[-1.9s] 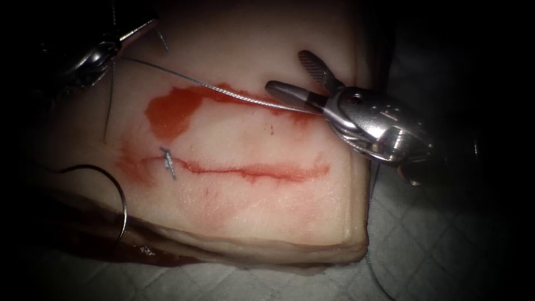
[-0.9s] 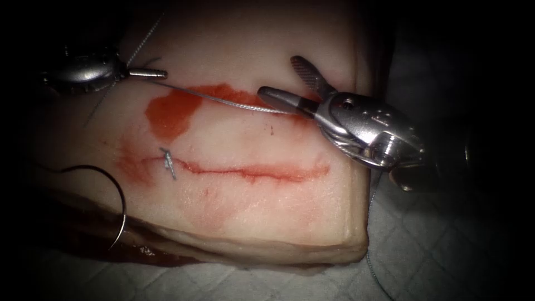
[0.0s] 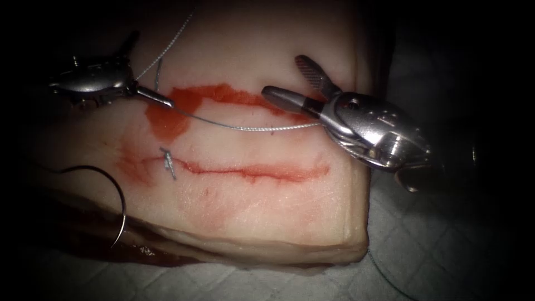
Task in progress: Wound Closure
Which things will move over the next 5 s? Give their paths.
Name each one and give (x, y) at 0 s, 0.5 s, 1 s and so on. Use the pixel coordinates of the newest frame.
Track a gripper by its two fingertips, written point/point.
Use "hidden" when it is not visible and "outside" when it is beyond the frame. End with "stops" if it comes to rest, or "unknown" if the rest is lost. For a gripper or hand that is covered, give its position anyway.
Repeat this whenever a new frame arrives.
curved suture needle: (110, 191) (110, 191) (110, 191) (110, 191) (110, 191) (110, 191) (110, 191) (113, 196) (130, 167) (143, 157) (148, 159)
blue-green suture thread: (227, 125) (211, 117) (201, 112) (201, 112) (201, 112) (201, 112) (201, 112) (217, 82) (234, 52) (259, 33) (263, 33)
left gripper: (137, 33)/(173, 106) (120, 12)/(151, 77) (104, 38)/(124, 93) (94, 95)/(98, 139) (91, 152)/(83, 184) (120, 212)/(108, 226) (135, 224)/(122, 232) (135, 233)/(132, 236) (153, 208)/(150, 211) (155, 197)/(152, 201) (162, 200)/(160, 204)
right gripper: (262, 90)/(297, 57) (294, 56)/(331, 26) (307, 38)/(346, 12) (303, 39)/(342, 12) (299, 40)/(339, 13) (298, 40)/(339, 13) (297, 40)/(339, 13) (295, 41)/(336, 14) (196, 123)/(236, 79) (166, 137)/(195, 101) (152, 140)/(176, 108)

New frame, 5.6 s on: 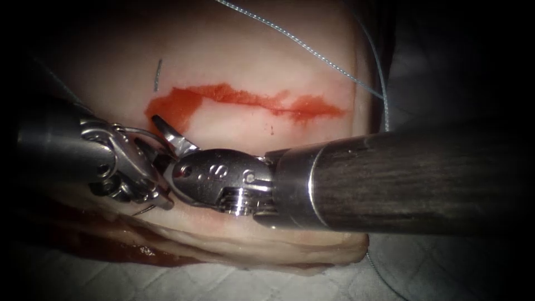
curved suture needle: (154, 162) (199, 132) (245, 102) (229, 116) (197, 141) (197, 149) (192, 139) (192, 136) (195, 140) (196, 147) (193, 156)
blue-green suture thread: (267, 33) (309, 32) (351, 30) (345, 29) (326, 29) (336, 29) (343, 25) (343, 24) (343, 25) (341, 26) (337, 28)
left gripper: (171, 204)/(169, 207) (148, 167)/(155, 193) (125, 130)/(142, 179) (156, 141)/(173, 179) (201, 163)/(216, 181) (210, 171)/(213, 179) (203, 168)/(202, 174) (204, 168)/(202, 175) (208, 173)/(205, 181) (208, 180)/(205, 187) (205, 189)/(201, 196)
right gripper: (136, 144)/(154, 117) (180, 107)/(194, 86) (223, 69)/(234, 55) (205, 78)/(211, 64) (171, 98)/(171, 83) (171, 110)/(176, 74) (184, 93)/(206, 46) (193, 83)/(216, 46) (192, 88)/(205, 67) (191, 95)/(197, 82) (188, 105)/(194, 92)

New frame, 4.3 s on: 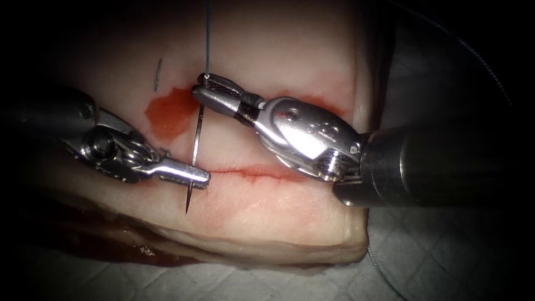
curved suture needle: (197, 143) (194, 152) (191, 161) (188, 166) (186, 171) (188, 171) (196, 161) (233, 104) (220, 91) (201, 97) (188, 106)
blue-green suture thread: (343, 25) (339, 27) (334, 29) (331, 31) (327, 33) (329, 33) (340, 30) (363, 23) (334, 38) (296, 52) (260, 61)
left gripper: (210, 176)/(207, 184) (206, 185)/(203, 192) (202, 194)/(198, 201) (201, 197)/(196, 204) (199, 201)/(194, 208) (202, 201)/(197, 208) (184, 157)/(182, 169) (151, 122)/(151, 128) (176, 175)/(176, 181) (194, 201)/(193, 208) (197, 195)/(197, 202)
right gripper: (192, 91)/(199, 79) (189, 101)/(195, 88) (186, 111)/(191, 98) (182, 116)/(191, 95) (178, 121)/(191, 93) (175, 117)/(186, 95) (185, 108)/(192, 93) (223, 57)/(229, 43) (201, 54)/(206, 39) (176, 69)/(179, 54) (158, 87)/(158, 73)

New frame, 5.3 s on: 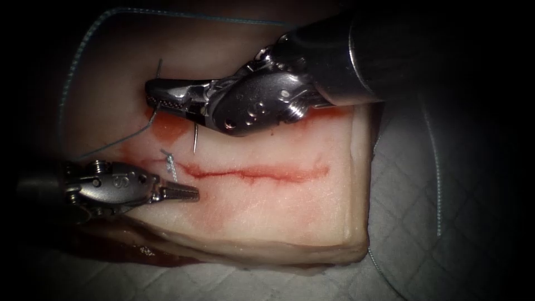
curved suture needle: (181, 112) (180, 118) (180, 125) (176, 130) (173, 134) (174, 134) (176, 126) (172, 129) stops
blue-green suture thread: (238, 67) (234, 77) (230, 88) (218, 102) (208, 114) (206, 117) (209, 108) (205, 101) (203, 102) (205, 108) (204, 112)
right gripper: (147, 98)/(146, 84) (147, 106)/(145, 94) (146, 115)/(145, 103) (140, 123)/(138, 113) (134, 131)/(132, 122) (135, 131)/(132, 122) (139, 122)/(136, 112) (135, 125)/(132, 114) (132, 128)/(128, 117) stops

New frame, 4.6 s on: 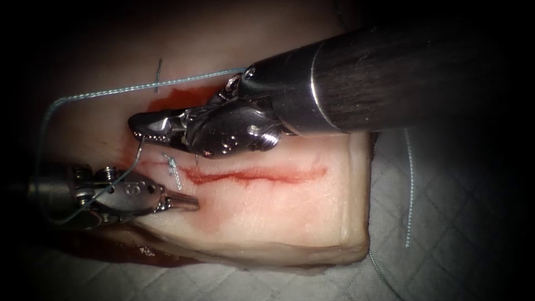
curved suture needle: (172, 131) (172, 133) (172, 138) (170, 152) (175, 151) (187, 136) (194, 123) (196, 118) (198, 120) (199, 121) (189, 119)
blue-green suture thread: (205, 109) (203, 112) (200, 122) (194, 139) (201, 136) (218, 111) (233, 87) (243, 67) (267, 51) (286, 44) (245, 70)
right gripper: (132, 130)/(130, 120) (132, 131)/(129, 121) (131, 137)/(128, 128) (129, 154)/(126, 145) (134, 152)/(131, 143) (148, 130)/(145, 119) (158, 110)/(157, 98) (161, 105)/(161, 92) (166, 101)/(167, 87) (170, 99)/(173, 84) (155, 103)/(155, 90)

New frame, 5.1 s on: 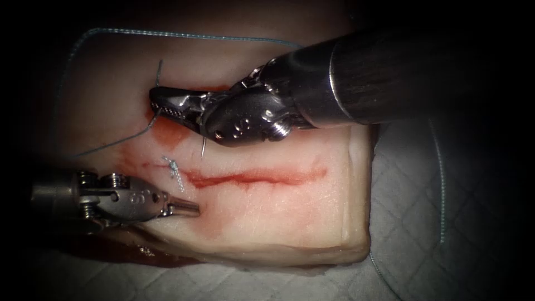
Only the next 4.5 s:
curved suture needle: (186, 118) (168, 131) (174, 137) (176, 143) (176, 149) (172, 152) (172, 152) (173, 155) (177, 159) (181, 163)
blue-green suture thread: (234, 77) (207, 94) (212, 117) (213, 126) (212, 131) (207, 138) (207, 140) (208, 142) (211, 144) (213, 146)
right gripper: (151, 104)/(150, 91) (130, 126)/(127, 114) (134, 138)/(131, 128) (136, 146)/(132, 136) (136, 153)/(133, 143) (132, 157)/(129, 148) (131, 157)/(128, 149) (133, 160)/(130, 152) (139, 165)/(135, 157) (144, 170)/(140, 161)

